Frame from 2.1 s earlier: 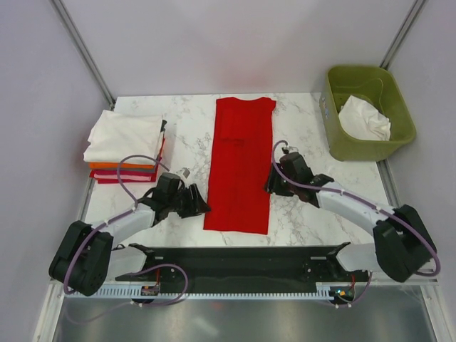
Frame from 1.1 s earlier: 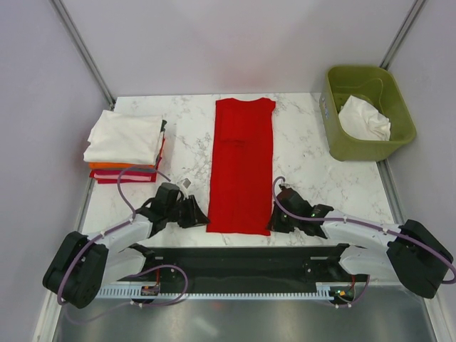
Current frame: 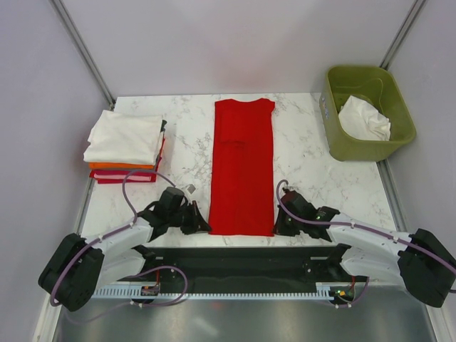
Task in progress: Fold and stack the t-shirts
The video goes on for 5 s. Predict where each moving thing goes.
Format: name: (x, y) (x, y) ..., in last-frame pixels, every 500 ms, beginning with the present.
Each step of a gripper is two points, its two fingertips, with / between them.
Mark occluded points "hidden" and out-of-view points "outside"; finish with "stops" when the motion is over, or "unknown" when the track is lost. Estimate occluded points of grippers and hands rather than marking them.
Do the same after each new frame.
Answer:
red t-shirt: (243, 167) (244, 158) (244, 146) (244, 144) (244, 141) (244, 140) (244, 141) (244, 141) (244, 141) (245, 143) (246, 150)
robot's left gripper: (211, 229)/(211, 229) (221, 203)/(221, 203) (219, 164)/(219, 164) (216, 153)/(216, 153) (217, 141)/(217, 141) (211, 143)/(222, 134) (214, 172)/(224, 166) (213, 176)/(222, 171) (207, 182)/(218, 177) (215, 181)/(217, 180) (215, 187)/(215, 187)
robot's right gripper: (272, 232)/(272, 232) (275, 199)/(275, 199) (280, 161)/(280, 161) (273, 147)/(273, 147) (273, 139)/(273, 139) (270, 139)/(278, 143) (275, 168)/(282, 171) (272, 173)/(279, 175) (275, 176)/(275, 176) (275, 177)/(275, 177) (278, 186)/(278, 186)

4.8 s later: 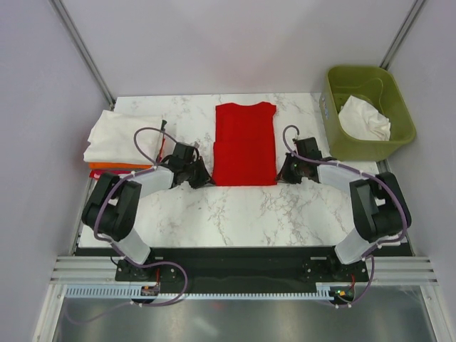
red t-shirt: (245, 145) (248, 158) (249, 164) (250, 159) (251, 154) (252, 152) (252, 151) (251, 150) (248, 149) (237, 143) (189, 117)
robot's left gripper: (215, 183)/(215, 183) (213, 194)/(213, 194) (212, 173)/(212, 173) (216, 148)/(216, 148) (216, 133)/(226, 123) (211, 147)/(224, 138) (212, 150)/(225, 142) (216, 145)/(226, 138) (223, 138)/(223, 138) (216, 125)/(216, 125) (169, 99)/(169, 99)
robot's right gripper: (276, 180)/(276, 180) (284, 192)/(284, 192) (285, 168)/(285, 168) (282, 144)/(282, 144) (272, 119)/(286, 128) (275, 130)/(288, 136) (272, 133)/(283, 138) (273, 133)/(277, 135) (272, 131)/(272, 131) (260, 125)/(260, 125) (220, 101)/(220, 101)

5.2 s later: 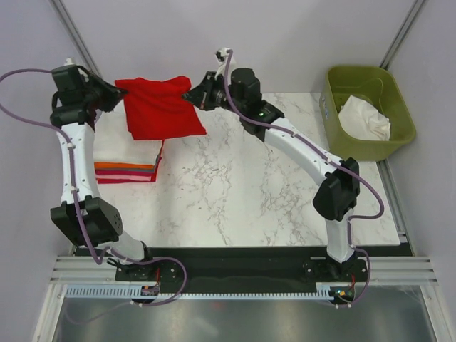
red t-shirt: (161, 110) (111, 131) (109, 133) (105, 139) (112, 136) (113, 136) (108, 135) (106, 136) (107, 136) (110, 136) (118, 135)
robot's left gripper: (125, 92)/(125, 92) (80, 105)/(80, 105) (78, 108)/(78, 108) (69, 115)/(69, 115) (74, 119)/(74, 119) (75, 118)/(75, 118) (70, 113)/(70, 113) (68, 111)/(68, 111) (69, 114)/(69, 114) (73, 113)/(73, 113) (90, 111)/(91, 110)
robot's right gripper: (184, 97)/(184, 97) (141, 136)/(141, 136) (139, 125)/(139, 125) (131, 134)/(131, 134) (139, 124)/(139, 124) (135, 131)/(135, 131) (130, 132)/(130, 132) (131, 135)/(131, 135) (135, 136)/(135, 136) (142, 127)/(142, 127) (154, 124)/(155, 124)

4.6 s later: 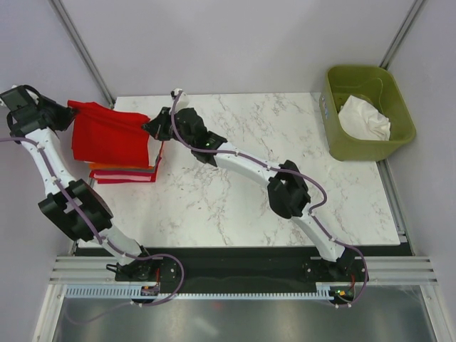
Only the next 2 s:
red t-shirt: (110, 136) (119, 135) stops
robot's left gripper: (76, 112)/(76, 112) (89, 117)/(95, 104) (96, 116)/(103, 101) (141, 94)/(152, 82) (203, 153)/(217, 147)
robot's right gripper: (145, 126)/(145, 126) (154, 125)/(165, 126) (162, 121)/(175, 122) (210, 108)/(226, 111) (280, 140)/(300, 146)

